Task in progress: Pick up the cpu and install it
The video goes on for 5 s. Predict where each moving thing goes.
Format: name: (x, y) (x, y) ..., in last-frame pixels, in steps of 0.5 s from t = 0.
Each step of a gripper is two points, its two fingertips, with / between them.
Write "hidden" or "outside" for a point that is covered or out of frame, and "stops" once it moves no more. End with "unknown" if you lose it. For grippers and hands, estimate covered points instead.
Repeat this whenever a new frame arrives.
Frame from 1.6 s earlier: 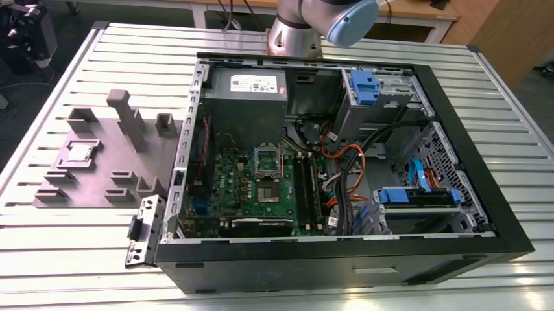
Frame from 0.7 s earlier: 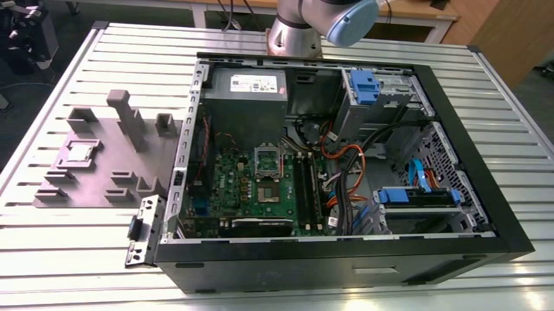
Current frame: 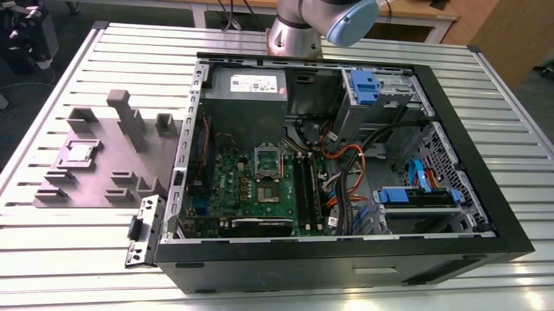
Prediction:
gripper: (53, 86)/(15, 86) (53, 87)/(16, 86) (54, 88)/(17, 88) (55, 89)/(18, 88) (56, 90)/(19, 90) (56, 91)/(20, 91) (57, 92)/(20, 91) (57, 93)/(21, 92) stops

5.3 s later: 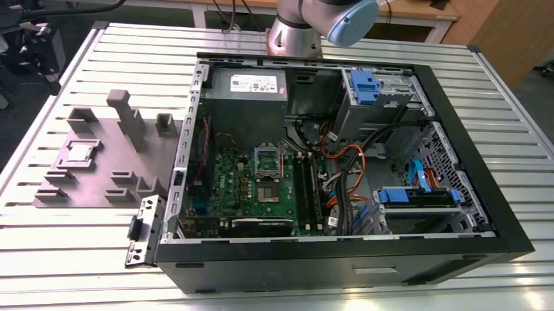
gripper: (60, 98)/(23, 99) (62, 102)/(26, 102) (64, 106)/(29, 107) (67, 110)/(32, 111) (69, 110)/(31, 111) (73, 114)/(33, 115) (76, 118)/(37, 119) (79, 122)/(40, 123) (81, 126)/(44, 127) (84, 129)/(47, 130) (84, 129)/(47, 131)

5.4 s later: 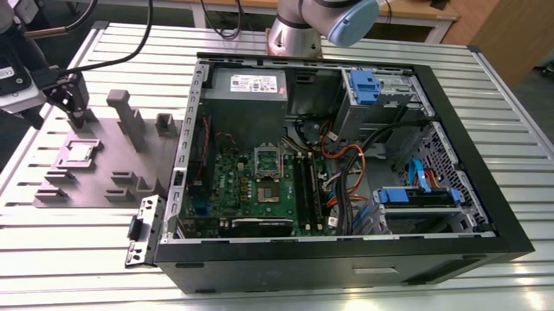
gripper: (84, 130)/(47, 131) (86, 132)/(50, 134) (89, 136)/(53, 137) (91, 139)/(56, 140) (92, 140)/(57, 141) (92, 140)/(57, 141) (92, 140)/(57, 142) (93, 142)/(59, 143) (95, 145)/(61, 146) stops

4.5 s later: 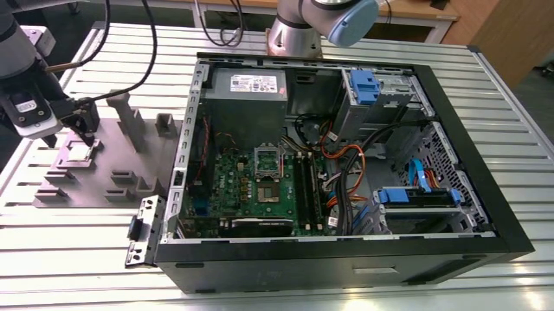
gripper: (95, 148)/(62, 149) (96, 149)/(62, 150) (96, 149)/(62, 150) (96, 149)/(63, 150) (98, 151)/(65, 152) (100, 154)/(68, 154) (101, 156)/(69, 156) stops

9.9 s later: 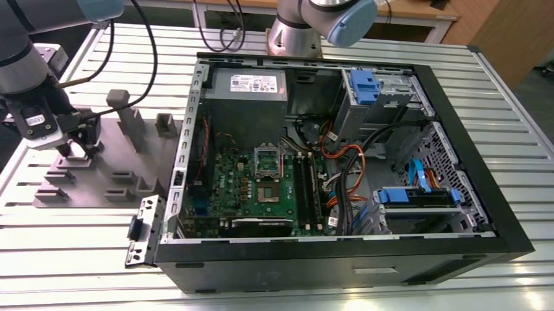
silver square CPU: (77, 149) (76, 148) (74, 146) (73, 144) (73, 143) stops

